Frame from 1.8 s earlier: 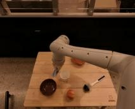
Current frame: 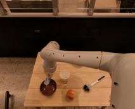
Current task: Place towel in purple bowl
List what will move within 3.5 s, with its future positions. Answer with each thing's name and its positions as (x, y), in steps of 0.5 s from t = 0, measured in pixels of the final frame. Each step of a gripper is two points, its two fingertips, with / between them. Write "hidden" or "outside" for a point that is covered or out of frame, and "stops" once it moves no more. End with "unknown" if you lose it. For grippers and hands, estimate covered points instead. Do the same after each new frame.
small gray towel: (47, 81) (47, 83) (46, 84) (46, 85) (46, 86) (46, 87) (47, 88) (48, 88)
robot's right gripper: (49, 76)/(48, 75) (48, 77)/(47, 77) (48, 79)/(47, 78) (48, 80)/(47, 80) (48, 81)/(47, 81) (48, 82)/(47, 82) (47, 83)/(46, 83) (51, 84)/(43, 84)

